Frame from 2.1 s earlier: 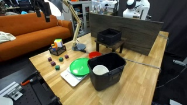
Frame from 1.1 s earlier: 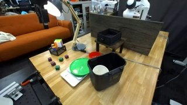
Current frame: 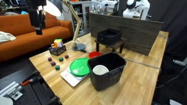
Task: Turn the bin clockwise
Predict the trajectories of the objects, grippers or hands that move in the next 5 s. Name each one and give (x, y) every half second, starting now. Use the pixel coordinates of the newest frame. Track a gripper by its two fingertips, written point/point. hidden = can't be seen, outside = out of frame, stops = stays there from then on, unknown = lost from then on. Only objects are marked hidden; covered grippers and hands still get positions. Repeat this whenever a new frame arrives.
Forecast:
gripper: (40, 34)/(43, 28) (49, 40)/(54, 33) (65, 45)/(69, 37) (66, 45)/(70, 38) (70, 46)/(75, 39) (81, 56)/(86, 49) (89, 59)/(93, 51) (90, 59)/(94, 51) (98, 63)/(98, 55) (109, 64)/(106, 56) (109, 65)/(107, 60)

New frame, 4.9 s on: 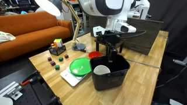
black plastic bin: (109, 72) (110, 74) (110, 75) (111, 76) (112, 77) (113, 78) (113, 71) (114, 70) (113, 70) (112, 70) (111, 70)
white paper cup: (102, 74) (102, 75) (102, 75) (103, 75) (104, 76) (104, 76) (105, 69) (105, 66) stops
gripper: (109, 65)/(107, 60) (109, 64)/(108, 62) (108, 64)/(108, 63) (113, 64)/(113, 63) (116, 66)/(116, 65) (116, 66)/(116, 65) (116, 61)/(117, 61) (119, 61)/(120, 61) (119, 61)/(119, 61) (119, 62)/(120, 62) (118, 64)/(120, 64)

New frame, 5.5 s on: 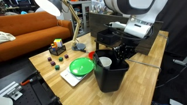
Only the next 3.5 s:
black plastic bin: (110, 71) (111, 71) (109, 72) (107, 72) (104, 72) stops
white paper cup: (104, 65) (106, 65) (104, 67) (102, 67) (100, 68) stops
gripper: (118, 64)/(119, 64) (120, 65)/(121, 65) (118, 68)/(119, 69) (115, 69)/(120, 70) (114, 68)/(127, 68) (113, 67)/(128, 67) (113, 66)/(128, 66) (109, 60)/(124, 60)

